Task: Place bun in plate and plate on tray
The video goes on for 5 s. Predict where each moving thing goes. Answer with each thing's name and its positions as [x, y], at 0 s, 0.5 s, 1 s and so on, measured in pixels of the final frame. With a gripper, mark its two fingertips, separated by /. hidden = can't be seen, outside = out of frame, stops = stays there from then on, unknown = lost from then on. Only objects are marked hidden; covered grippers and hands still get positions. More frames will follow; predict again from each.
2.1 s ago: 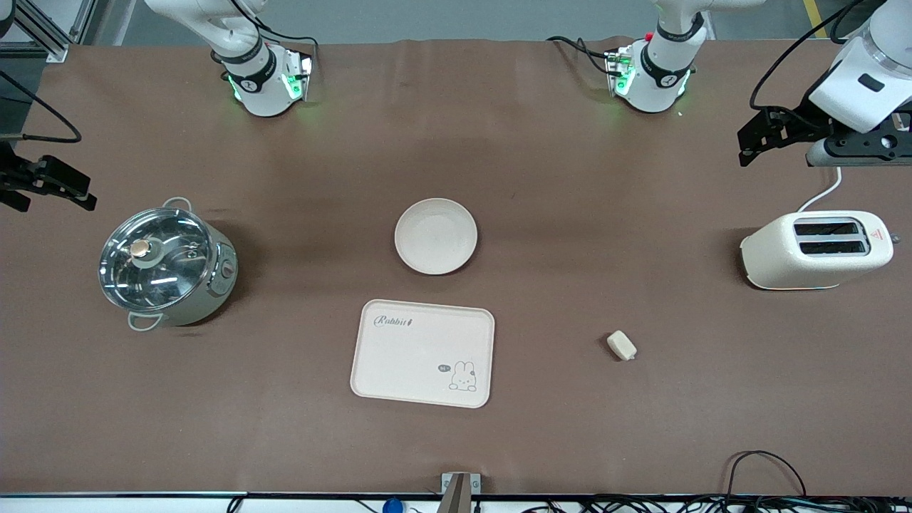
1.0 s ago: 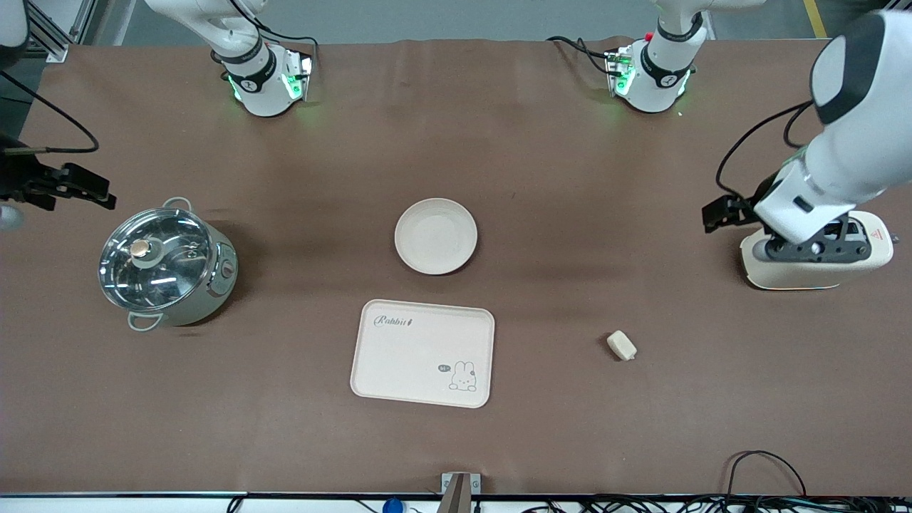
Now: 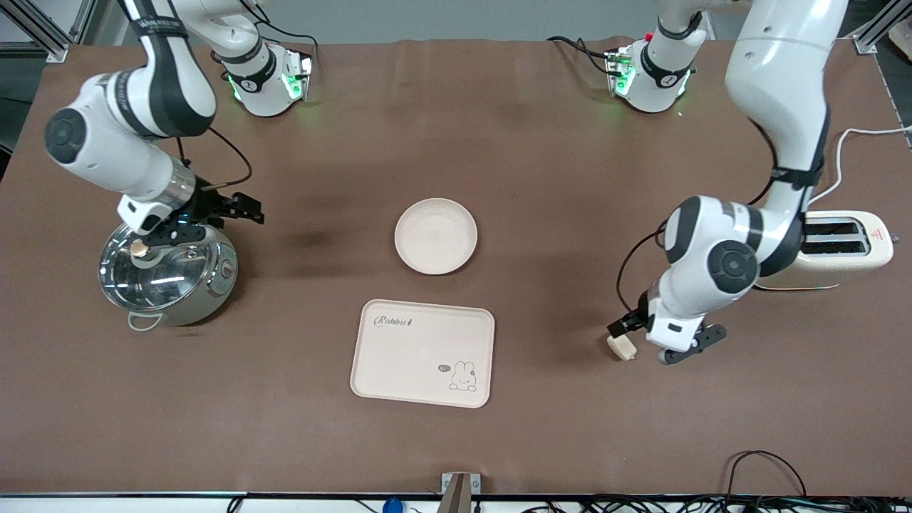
small white bun: [621, 345] [621, 345] [620, 345] [582, 331] [496, 285] [455, 248] hidden hidden [446, 225] stops
robot's left gripper: [616, 332]/[651, 314] [606, 350]/[635, 333] [611, 347]/[623, 340] [572, 334]/[580, 328] [484, 281]/[491, 275] [449, 249]/[457, 242] [433, 233]/[443, 223] [425, 247]/[449, 221] [501, 277]/[533, 247] [637, 294]/[678, 268] [719, 257]/[773, 243]
robot's right gripper: [223, 225]/[260, 220] [275, 222]/[309, 220] [313, 228]/[345, 228] [341, 227]/[372, 229] [358, 221]/[389, 221] [374, 224]/[402, 225] [380, 228]/[403, 229] [384, 229]/[403, 231] [389, 230]/[402, 231] [393, 231]/[403, 231] [400, 230]/[402, 230]

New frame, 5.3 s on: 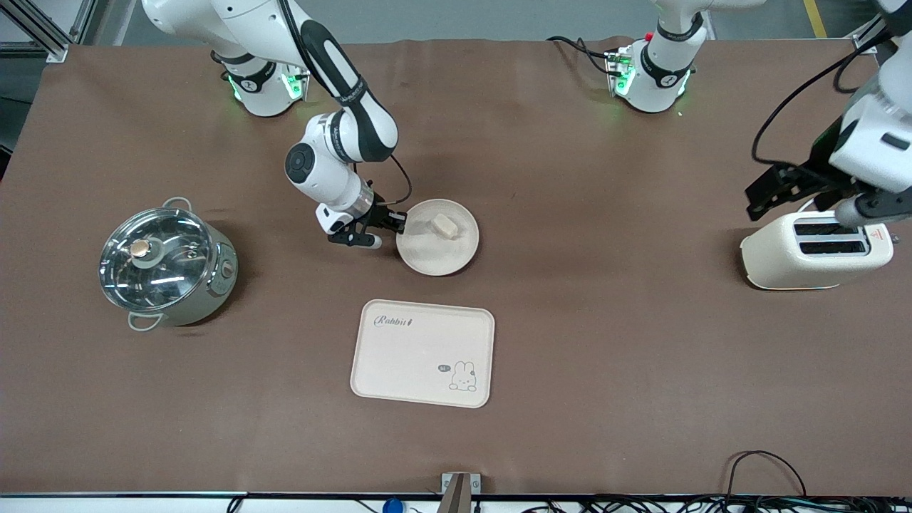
small white bun: [446, 225] [450, 231] [455, 244] [449, 285] [441, 327] [432, 334] stops
round cream plate: [437, 237] [442, 243] [448, 255] [441, 297] [432, 339] [425, 345] stops
robot's left gripper: [753, 216]/[815, 207] [776, 177]/[841, 173] [762, 170]/[826, 168] [751, 168]/[815, 168] stops
robot's right gripper: [400, 230]/[402, 230] [405, 235]/[406, 235] [410, 243]/[411, 244] [406, 285]/[407, 286] [390, 330]/[391, 330] [386, 332]/[388, 333] [384, 331]/[391, 333] [377, 331]/[394, 335] [336, 329]/[358, 332] [196, 315]/[230, 315] [71, 259]/[123, 256]

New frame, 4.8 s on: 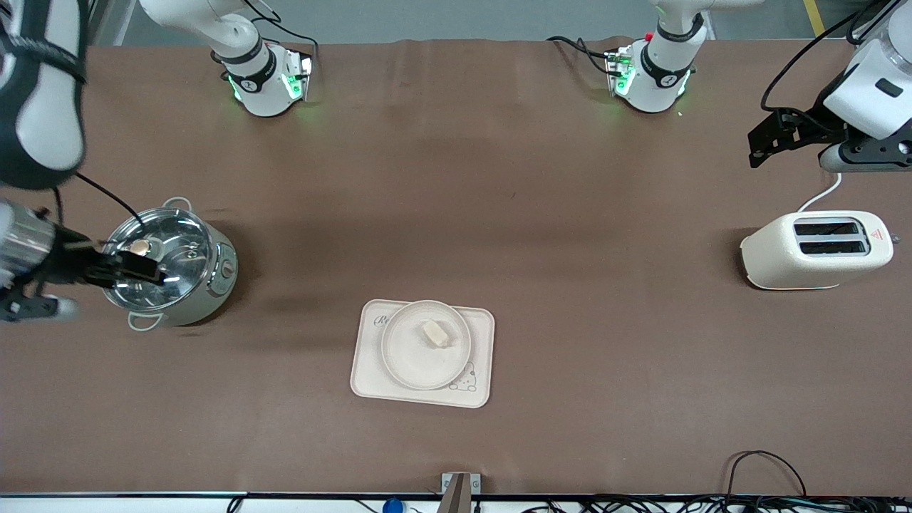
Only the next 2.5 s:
robot's right gripper: [119, 285]/[165, 282] [12, 221]/[72, 217] [7, 193]/[69, 187] outside/[60, 167] outside/[53, 167] outside/[50, 167]

